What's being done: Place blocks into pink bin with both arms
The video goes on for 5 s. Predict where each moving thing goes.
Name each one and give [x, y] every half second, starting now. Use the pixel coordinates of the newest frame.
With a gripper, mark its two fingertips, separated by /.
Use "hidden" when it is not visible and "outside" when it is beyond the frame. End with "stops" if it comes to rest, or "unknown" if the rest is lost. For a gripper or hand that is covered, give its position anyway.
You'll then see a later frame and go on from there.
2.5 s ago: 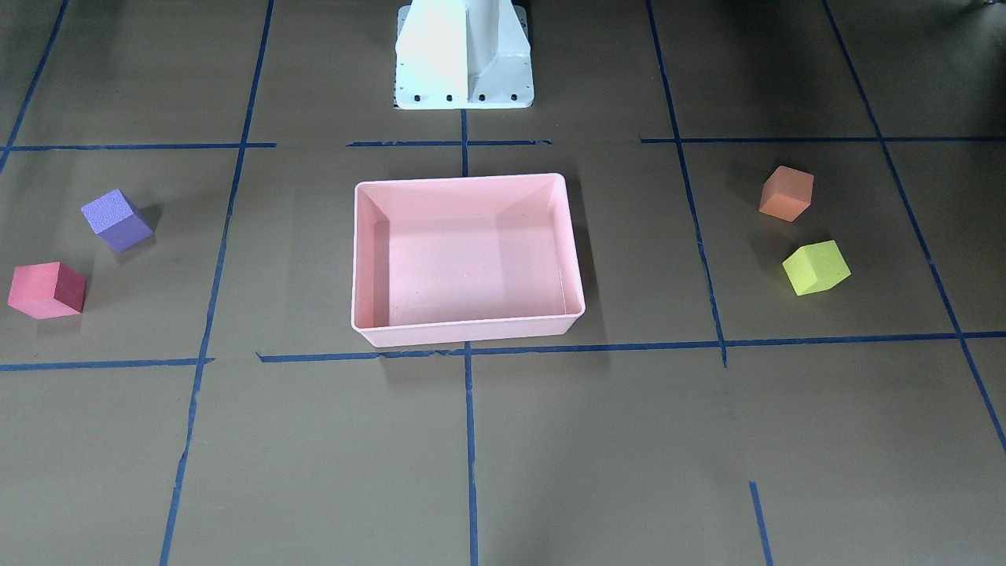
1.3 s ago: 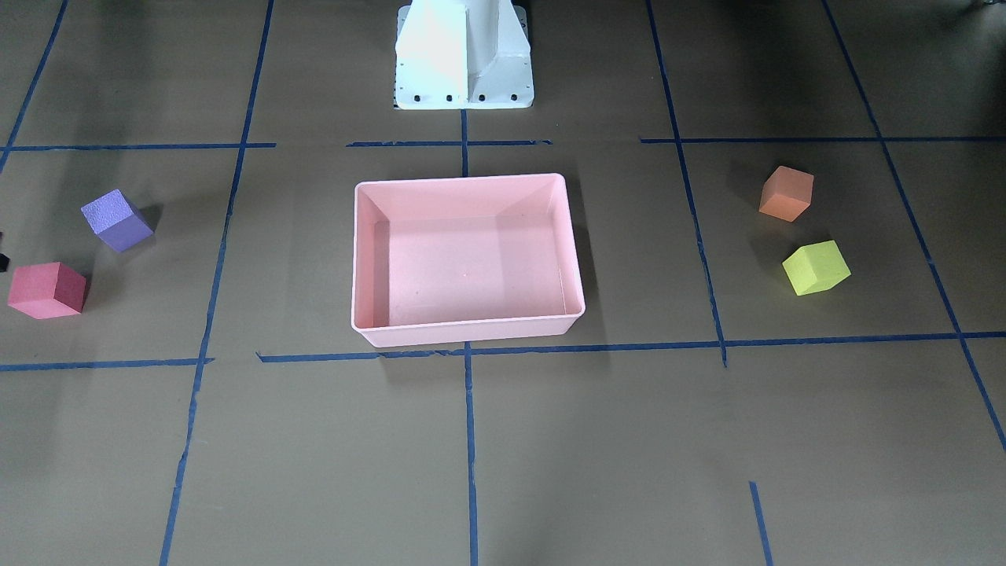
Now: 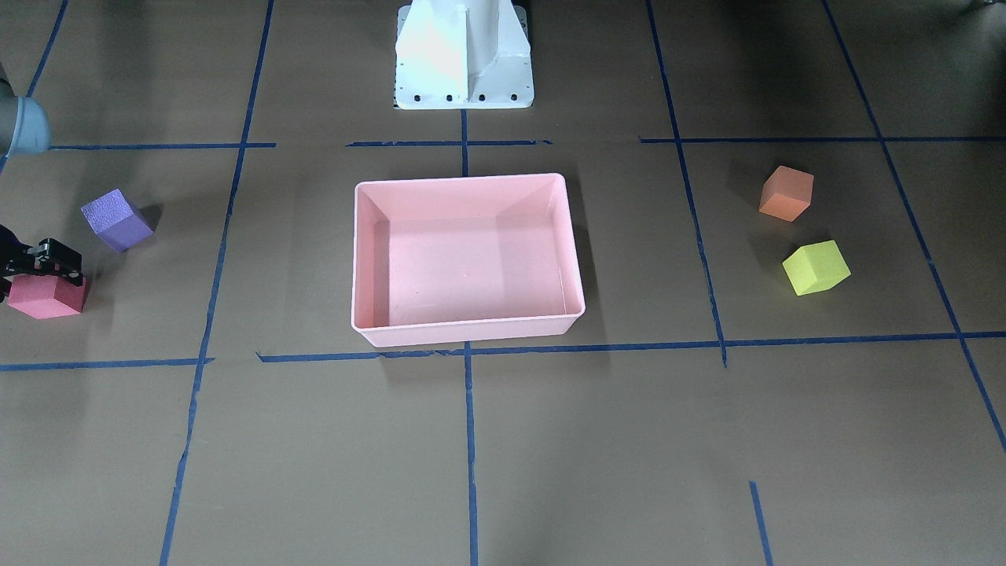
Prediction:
red block: [47, 291] [124, 296] [201, 302] [293, 285] [394, 257] [461, 239] stops
yellow block: [816, 267] [816, 267] [816, 267] [816, 267] [816, 267] [816, 267] [816, 267] [816, 267] [816, 267] [816, 267] [790, 270]
robot's left gripper: outside outside outside outside outside outside [966, 239]/[913, 238] [890, 263]/[843, 270] [843, 265]/[798, 272] [823, 272]/[791, 277] [802, 273]/[772, 274]
robot's right gripper: [78, 282]/[17, 292] [87, 291]/[46, 299] [183, 305]/[143, 309] [373, 277]/[332, 274] [483, 217]/[440, 211] [489, 195]/[429, 192] [393, 218]/[325, 225] [234, 253]/[157, 270] [189, 259]/[110, 278] [182, 259]/[104, 278] [168, 257]/[91, 276]

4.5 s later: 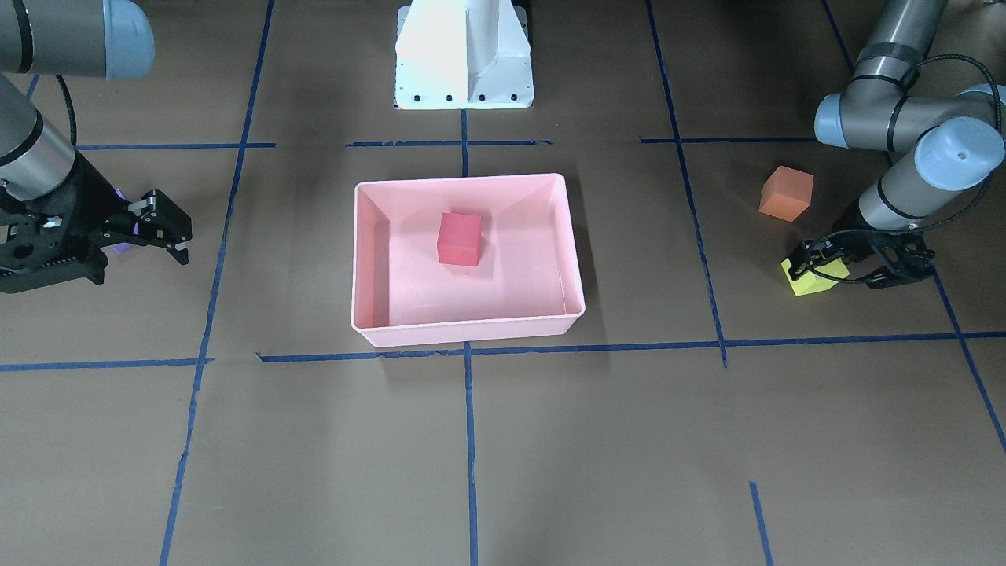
purple block: [116, 220] [116, 220] [116, 220] [116, 220] [116, 220] [116, 220] [116, 220] [159, 222] [224, 224] [288, 227] [346, 244]
yellow block: [816, 267] [790, 270] [709, 273] [616, 272] [530, 270] [532, 276] [535, 281] stops
robot's left gripper: [823, 272]/[791, 277] [802, 273]/[772, 274] [728, 283]/[696, 284] [590, 258]/[554, 261] [555, 235]/[500, 236] [553, 229]/[493, 229] [552, 227]/[493, 227] [558, 226]/[499, 226] [594, 220]/[536, 216] [685, 227]/[626, 213] [788, 224]/[729, 206]
robot's right gripper: [182, 259]/[104, 278] [168, 257]/[91, 276] [115, 247]/[43, 268] [79, 226]/[11, 248] [91, 220]/[27, 242] [124, 200]/[68, 225] [142, 201]/[92, 225] [147, 206]/[113, 223] [195, 208]/[160, 223] [295, 222]/[256, 231] [410, 213]/[369, 214]

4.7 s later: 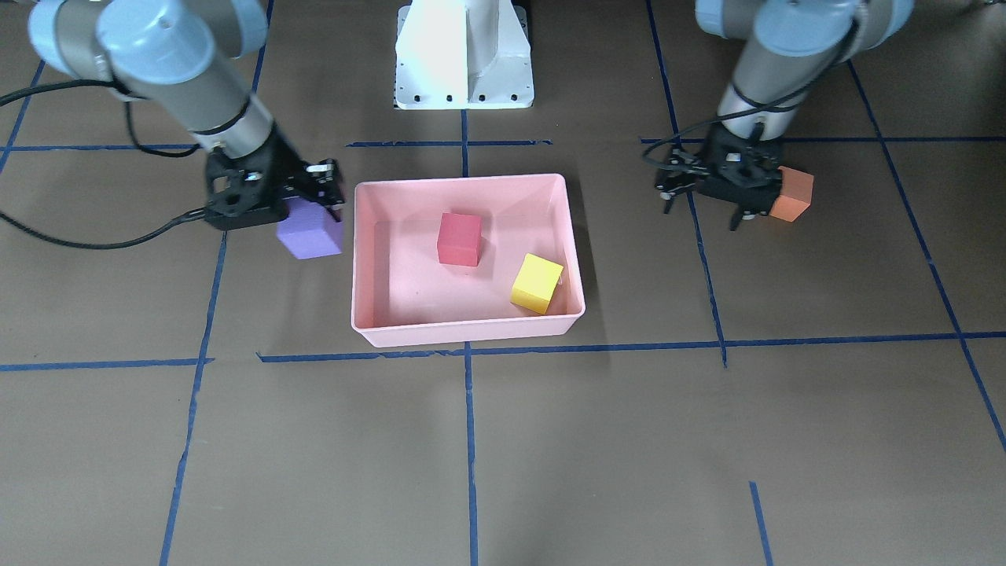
purple block: [310, 228] [364, 253] [418, 277] [454, 294] stops
orange block: [786, 193] [786, 193] [786, 193] [785, 193] [781, 192] [778, 190] [730, 194] [683, 199] [634, 207] [584, 226] [534, 244]
robot's left gripper: [727, 228]/[667, 213] [805, 219]/[747, 200] [839, 209]/[785, 193] [842, 214]/[792, 201] [803, 203]/[756, 190] [791, 200]/[751, 189] [780, 200]/[753, 193] [734, 215]/[704, 208] [625, 197]/[589, 193] [543, 189]/[503, 188] [563, 188]/[501, 185]
robot's right gripper: [337, 218]/[298, 224] [439, 216]/[398, 215] [473, 222]/[414, 216] [463, 221]/[404, 215] [451, 224]/[392, 218] [444, 225]/[386, 218] [438, 222]/[380, 217] [398, 217]/[336, 219] [316, 219]/[251, 230] [243, 210]/[175, 225] [180, 197]/[109, 215]

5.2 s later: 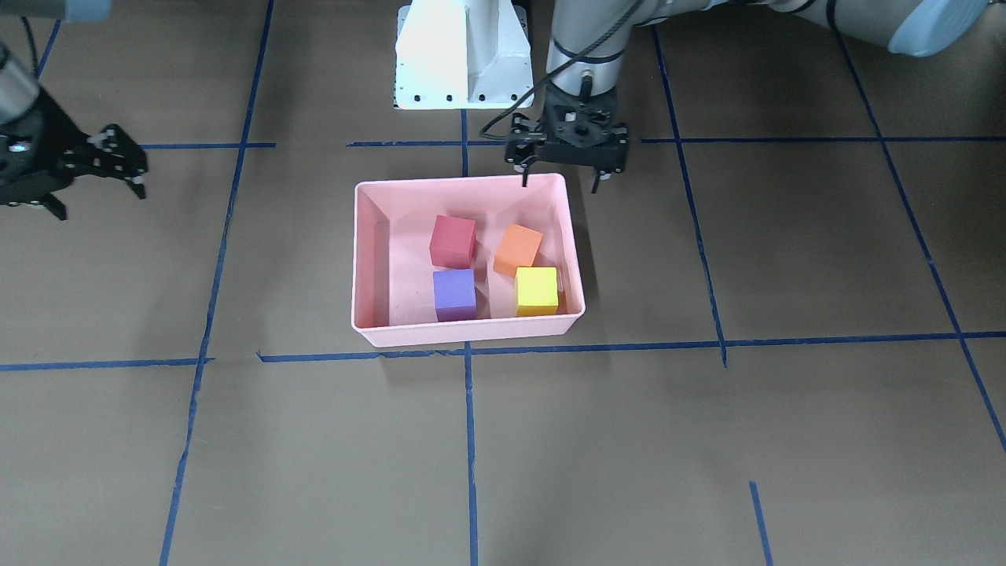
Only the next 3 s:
robot's left gripper: [589, 193]/[526, 187] [753, 226]/[686, 210] [979, 224]/[906, 203] outside outside outside outside
robot's right gripper: [141, 195]/[68, 214] outside outside outside stops

